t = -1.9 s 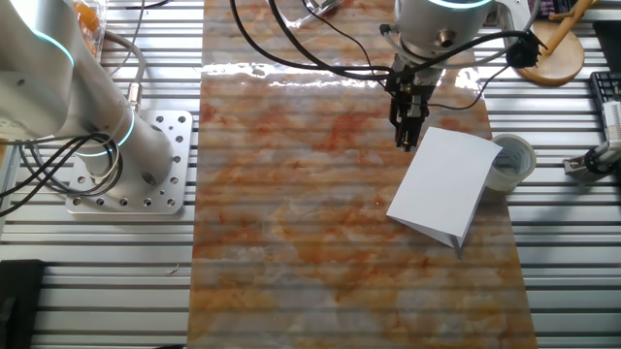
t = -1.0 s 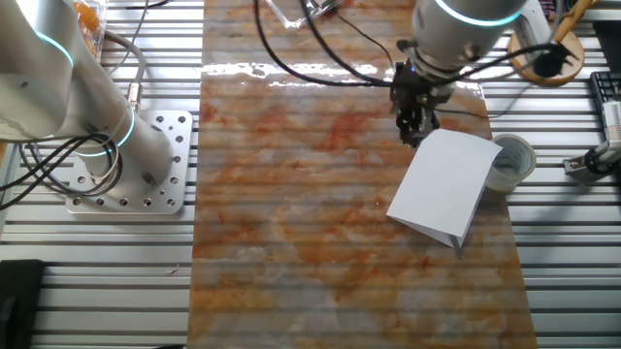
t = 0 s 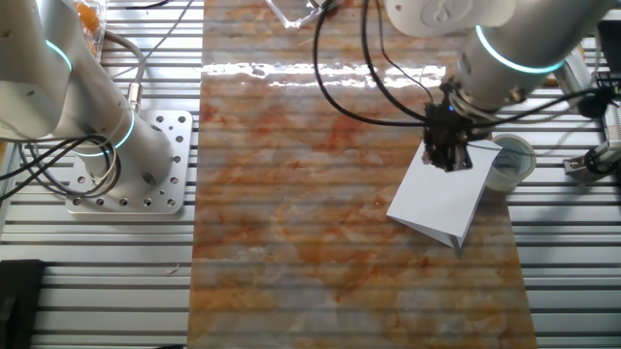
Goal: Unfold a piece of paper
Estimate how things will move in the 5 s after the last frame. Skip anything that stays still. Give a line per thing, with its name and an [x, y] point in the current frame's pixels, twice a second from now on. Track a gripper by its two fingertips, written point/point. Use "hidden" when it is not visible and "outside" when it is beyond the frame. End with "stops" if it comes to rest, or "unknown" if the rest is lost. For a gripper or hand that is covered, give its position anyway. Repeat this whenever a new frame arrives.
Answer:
gripper: [427, 158]/[427, 158] [442, 163]/[442, 163] [444, 166]/[444, 166] [444, 167]/[444, 167] [445, 167]/[445, 167] [475, 179]/[475, 179] [496, 191]/[496, 191] [496, 199]/[496, 199] [492, 203]/[492, 203] [492, 200]/[492, 200] [484, 194]/[484, 194]

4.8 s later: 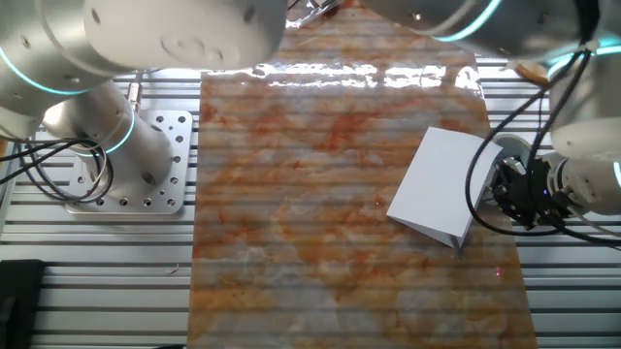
white sheet of paper: [443, 184] [443, 183] [443, 183] [442, 182] [442, 181] [440, 180] [437, 177] [434, 175] [430, 173] [426, 172] [421, 171]
gripper: [488, 198]/[488, 198] [477, 191]/[477, 191] [473, 185]/[473, 185] [461, 176]/[461, 176] [461, 170]/[461, 170] [442, 167]/[442, 167] [429, 160]/[429, 160] [413, 157]/[413, 157] [401, 155]/[401, 155] stops

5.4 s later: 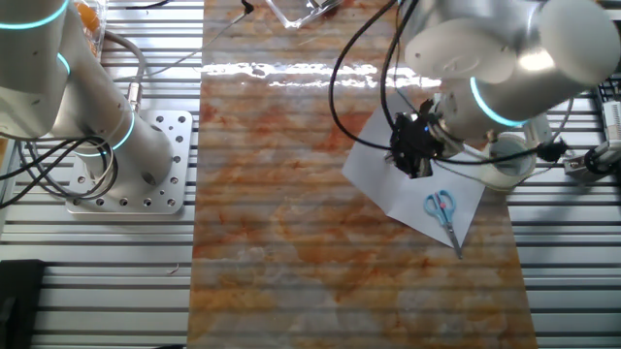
gripper: [391, 160]/[391, 160] [379, 154]/[379, 154] [375, 152]/[375, 152] [371, 153]/[371, 153] [368, 154]/[368, 154] [367, 156]/[367, 156] [367, 157]/[367, 157] [366, 161]/[366, 161] [366, 166]/[366, 166] [364, 171]/[364, 171] [362, 170]/[362, 170]

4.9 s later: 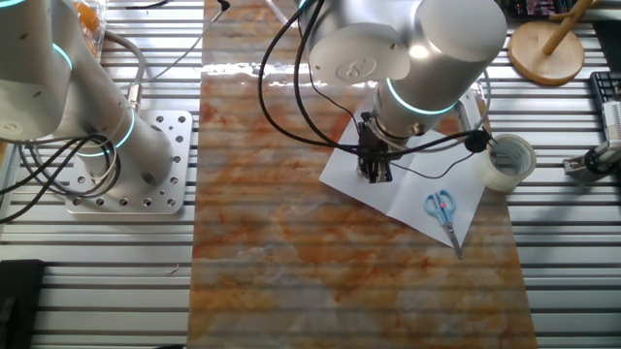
gripper: [362, 171]/[362, 171] [363, 165]/[363, 165] [363, 155]/[363, 155] [362, 153]/[362, 153] [362, 153]/[362, 153] [362, 153]/[362, 153] [362, 154]/[362, 154] [362, 146]/[362, 146] [361, 137]/[361, 137] [361, 132]/[361, 132] [362, 130]/[362, 130]

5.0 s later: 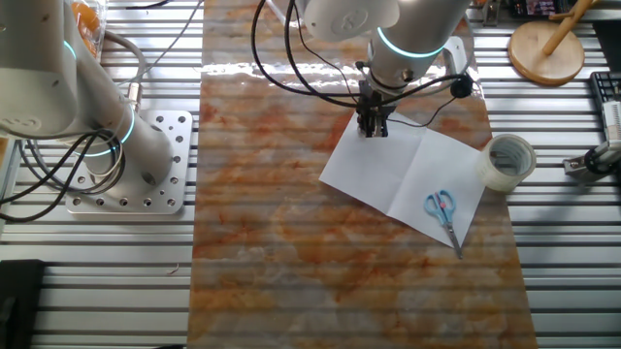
gripper: [362, 130]/[362, 130] [365, 126]/[365, 126] [369, 118]/[369, 118] [368, 117]/[368, 117] [368, 117]/[368, 117] [368, 118]/[368, 118] [366, 111]/[366, 111] stops

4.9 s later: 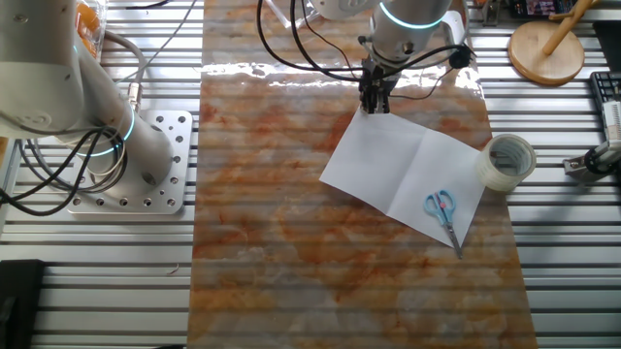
gripper: [365, 109]/[365, 109] [365, 110]/[365, 110] [365, 109]/[365, 109] [366, 111]/[366, 111] [367, 118]/[367, 118] [367, 123]/[367, 123] [363, 131]/[363, 131] [363, 141]/[363, 141] [361, 151]/[361, 151] [359, 163]/[359, 163] [356, 171]/[356, 171]

